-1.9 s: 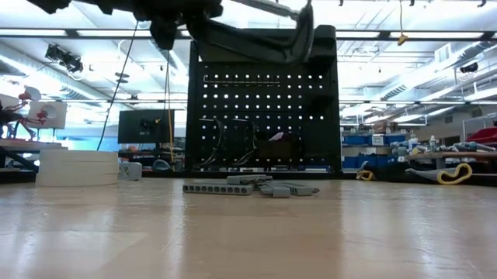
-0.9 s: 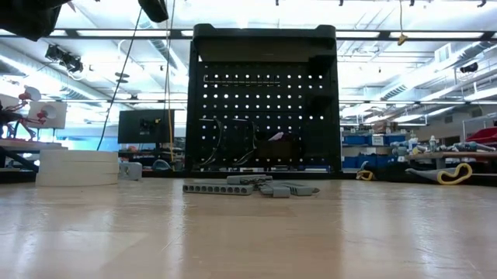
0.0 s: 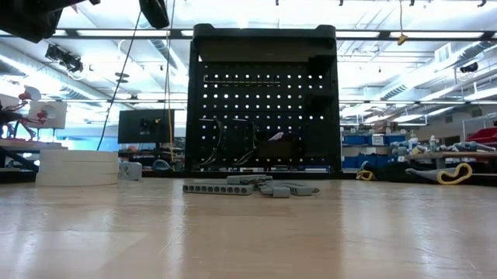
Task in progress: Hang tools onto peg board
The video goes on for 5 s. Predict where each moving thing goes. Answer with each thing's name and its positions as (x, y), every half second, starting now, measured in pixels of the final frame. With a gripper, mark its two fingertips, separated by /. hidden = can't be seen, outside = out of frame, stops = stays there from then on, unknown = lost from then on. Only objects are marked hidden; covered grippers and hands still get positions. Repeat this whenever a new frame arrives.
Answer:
robot's left gripper: outside (207, 4)/outside (210, 53)/(209, 39) (219, 34)/(216, 18) (217, 44)/(214, 31) (224, 54)/(225, 44) (225, 55)/(225, 45) (225, 55)/(225, 45) (225, 54)/(225, 44) (215, 58)/(214, 48) (179, 59)/(179, 52)
robot's right gripper: outside outside outside outside (310, 1)/outside (311, 19)/(314, 16) (314, 26)/(319, 24) (303, 23)/(311, 24) (285, 5)/(292, 11) outside outside

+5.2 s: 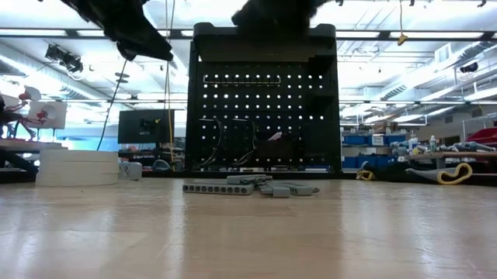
gray spirit level: (118, 170) (118, 170) (119, 170) (124, 170) (128, 170) (127, 170) (135, 170) (165, 170) (196, 168) stops
robot's left gripper: (171, 58)/(170, 50) (143, 110)/(148, 108) (142, 144)/(143, 146) (132, 162)/(127, 167) (150, 154)/(145, 158) (147, 168)/(141, 171) (155, 178)/(153, 179) (231, 162)/(229, 162) (236, 140)/(233, 141) (192, 43)/(190, 40) (184, 40)/(182, 37)
robot's right gripper: (234, 14)/(238, 25) (226, 30)/(233, 45) (220, 29)/(227, 43) (221, 36)/(228, 48) (222, 46)/(229, 57) (222, 49)/(230, 59) (222, 50)/(230, 60) (247, 93)/(252, 97) (251, 107)/(261, 112) (194, 105)/(210, 109) (183, 151)/(196, 152)

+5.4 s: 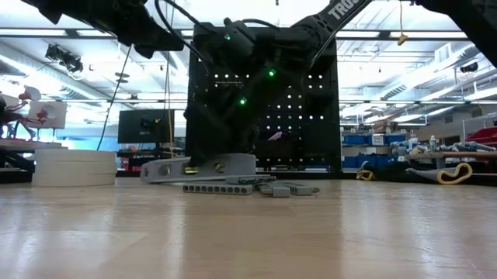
gray spirit level: (199, 168) (202, 99) (216, 35) (258, 1) (249, 3) (242, 1) (239, 0) (238, 1) (237, 2) (237, 4) hidden
robot's left gripper: (182, 45)/(180, 43) (178, 47)/(177, 44) (140, 8)/(137, 4) (144, 3)/outside (148, 0)/outside outside outside outside outside outside outside
robot's right gripper: (191, 159)/(200, 159) (193, 156)/(197, 156) (213, 9)/(216, 10) outside outside outside outside outside outside outside outside

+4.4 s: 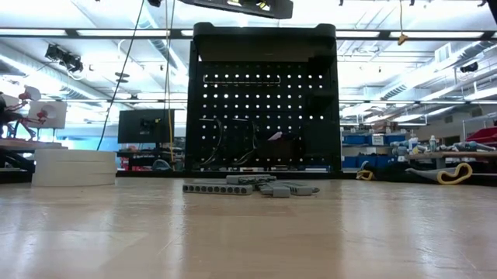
gray spirit level: (237, 4) hidden hidden hidden (227, 27) hidden hidden hidden hidden hidden hidden
robot's left gripper: outside outside outside outside (230, 28)/(231, 26) (228, 33)/(230, 32) (228, 34)/(230, 33) (228, 35)/(232, 33) (224, 15)/(228, 13) outside outside
robot's right gripper: outside outside outside outside outside outside outside outside outside outside (260, 52)/(264, 57)

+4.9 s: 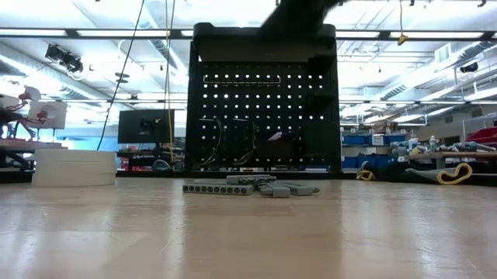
gray bit holder with open holes: (217, 189) (217, 189) (217, 189) (206, 189) (199, 189) stops
gray screwdriver bit holder: (250, 179) (250, 179) (250, 179) (249, 178) (267, 137) (298, 80) (301, 86) hidden hidden hidden hidden
robot's left gripper: outside (156, 4)/outside (162, 51)/(159, 47) (170, 117)/(169, 116) (164, 161)/(165, 161) (163, 168)/(163, 169) (165, 166)/(165, 166) (165, 165)/(166, 166) (165, 165)/(166, 166) (165, 165)/(166, 166) (176, 148)/(177, 148)
robot's right gripper: (258, 27)/(262, 33) (252, 131)/(254, 130) (243, 160)/(232, 154) (253, 191)/(241, 188) (251, 134)/(248, 136) (307, 79)/(309, 77) (295, 94)/(300, 91) (298, 113)/(305, 110) (290, 101)/(302, 98) (294, 50)/(302, 54) (321, 148)/(326, 147)

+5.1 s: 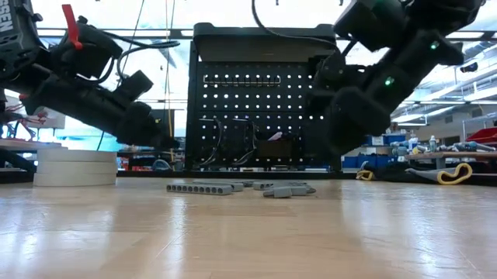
gray screwdriver bit holder: (297, 189) (297, 189) (303, 189) (333, 187) (339, 187) (340, 186) (342, 185) (344, 184) (346, 184) hidden hidden
gray screwdriver bit holder: (279, 191) (279, 191) (283, 191) (305, 187) (310, 187) (305, 187) stops
robot's left gripper: (178, 144)/(178, 145) (189, 128)/(190, 128) (186, 137)/(187, 137) (185, 139)/(186, 139) (187, 137)/(188, 137) (188, 137)/(189, 137) (189, 137)/(190, 137) (189, 134)/(191, 134) (189, 134)/(190, 134) stops
robot's right gripper: (314, 157)/(319, 155) (291, 142)/(303, 145) (277, 178)/(307, 181) (314, 169)/(333, 162) (326, 153)/(347, 148) (327, 189)/(347, 185) (325, 187)/(340, 185) (326, 193)/(340, 190) (320, 180)/(327, 179) (291, 94)/(296, 90) (311, 106)/(314, 101)

